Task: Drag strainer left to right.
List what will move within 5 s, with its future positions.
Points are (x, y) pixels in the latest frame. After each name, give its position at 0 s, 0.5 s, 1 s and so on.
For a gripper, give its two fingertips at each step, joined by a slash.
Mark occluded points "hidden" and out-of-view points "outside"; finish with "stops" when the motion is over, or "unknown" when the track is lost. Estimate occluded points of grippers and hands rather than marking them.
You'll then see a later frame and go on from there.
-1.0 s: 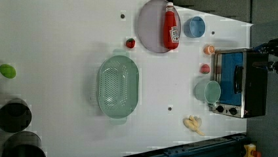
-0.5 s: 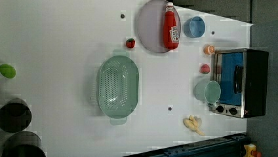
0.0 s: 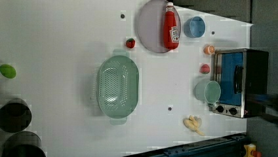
green oval strainer: (118, 87) (118, 87) (118, 87) (118, 87) (121, 86) (125, 86) (128, 85) (141, 83) (157, 81) (169, 80) (178, 81)
black robot gripper: (246, 96)/(260, 115) (151, 97)/(168, 114) (126, 91)/(138, 110) (119, 85)/(126, 105) (122, 81)/(126, 102) (128, 78)/(131, 99) (135, 76)/(137, 96) (148, 73)/(149, 92) (163, 71)/(163, 89) (175, 71)/(175, 88) (183, 72)/(184, 90)

